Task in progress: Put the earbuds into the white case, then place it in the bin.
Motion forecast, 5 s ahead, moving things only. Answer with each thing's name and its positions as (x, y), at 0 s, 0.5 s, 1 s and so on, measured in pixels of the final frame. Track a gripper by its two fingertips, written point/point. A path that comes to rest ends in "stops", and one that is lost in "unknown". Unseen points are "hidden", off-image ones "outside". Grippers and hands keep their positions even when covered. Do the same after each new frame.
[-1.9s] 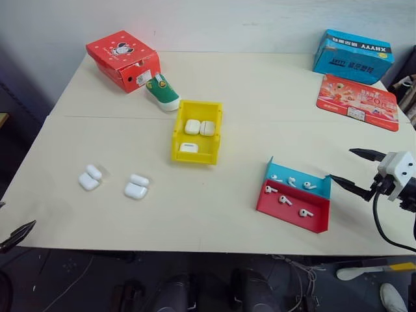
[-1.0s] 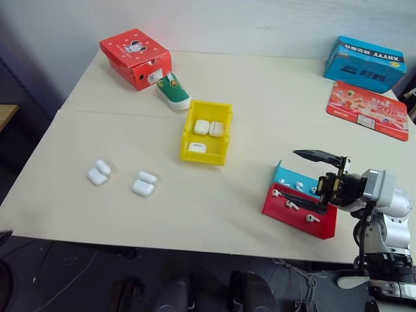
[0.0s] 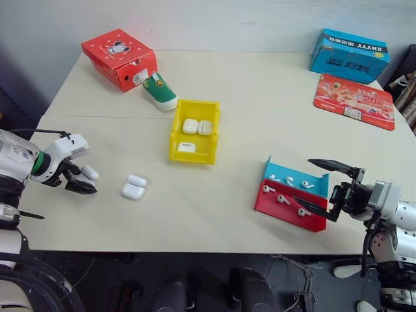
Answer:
white earbud case: (86, 178) (85, 178) (83, 165) (170, 179) (219, 191) (228, 199) (229, 200) (231, 198) (230, 197) (230, 196) (233, 190)
white earbud: (304, 212) (301, 211) (302, 211) (309, 213) (310, 214) (313, 216) (315, 218) (314, 217) (314, 216) (313, 215) (288, 152)
white earbud: (307, 185) (304, 183) (306, 183) (313, 187) (315, 187) (317, 190) stops
left gripper: (97, 190)/(82, 172) (97, 190)/(83, 173) (94, 175)/(81, 161) (184, 195)/(171, 166) (231, 210)/(222, 176) (239, 217)/(231, 184) (241, 217)/(233, 186) (242, 216)/(235, 184) (241, 215)/(235, 183) (241, 215)/(235, 182) (245, 211)/(242, 174)
right gripper: (292, 196)/(307, 160) (293, 194)/(308, 158) (294, 192)/(309, 157) (348, 215)/(370, 186) (338, 221)/(354, 189) (310, 216)/(315, 195) (308, 219)/(311, 208) (310, 221)/(313, 211) (309, 220)/(312, 211) (308, 219)/(311, 211) (280, 157)/(283, 146)

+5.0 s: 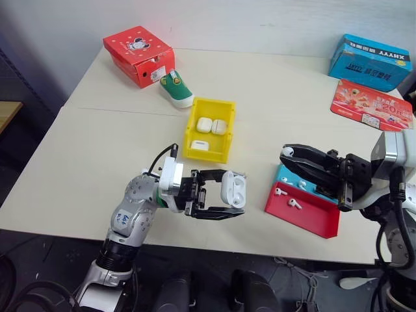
white earbud case: (233, 190) (233, 189) (234, 189) (234, 189) (232, 185) (223, 181) (217, 180) (221, 181) stops
white earbud: (288, 152) (240, 169) (240, 177) (240, 177) (238, 177) (227, 174) (221, 174) (225, 175) stops
white earbud: (320, 190) hidden hidden hidden hidden (325, 193) (311, 185) (322, 190) (322, 190) (322, 189) (320, 187)
left gripper: (245, 211)/(242, 174) (244, 211)/(242, 174) (245, 210)/(242, 175) (245, 209)/(242, 175) (244, 206)/(240, 171) (234, 200)/(229, 168) (229, 199)/(224, 168) (233, 200)/(227, 169) stops
right gripper: (280, 157)/(283, 146) (233, 174)/(236, 161) (235, 182)/(237, 170) (235, 182)/(237, 171) (254, 194)/(261, 156) (346, 203)/(370, 173) (351, 183)/(374, 156) (319, 184)/(325, 166) (318, 191)/(317, 175) (321, 194)/(318, 180) (317, 191)/(317, 183)

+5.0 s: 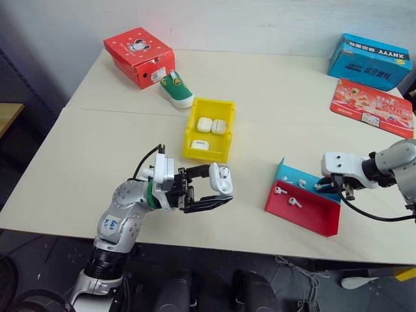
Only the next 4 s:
white earbud case: (221, 179) (225, 174) (233, 169) (236, 166) (230, 170) (222, 175) (216, 169) (201, 159) (187, 150)
white earbud: (224, 172) (228, 167) (237, 162) (239, 159) (232, 164) (224, 170) hidden hidden hidden
white earbud: (320, 187) (314, 156) (265, 153) (245, 161) (236, 170) (227, 179) hidden hidden hidden
left gripper: (233, 197)/(226, 168) (238, 193)/(229, 162) (246, 187)/(238, 156) (249, 184)/(240, 154) (241, 186)/(233, 159) (230, 190)/(225, 165) (224, 182)/(216, 158) (209, 172)/(200, 150) (194, 162)/(185, 142)
right gripper: (317, 191)/(317, 183) (310, 160)/(311, 152) (261, 158)/(265, 147) (241, 167)/(246, 156) (251, 175)/(254, 161) (265, 184)/(266, 165) (272, 182)/(279, 165) (302, 185)/(318, 167) (332, 189)/(358, 168)

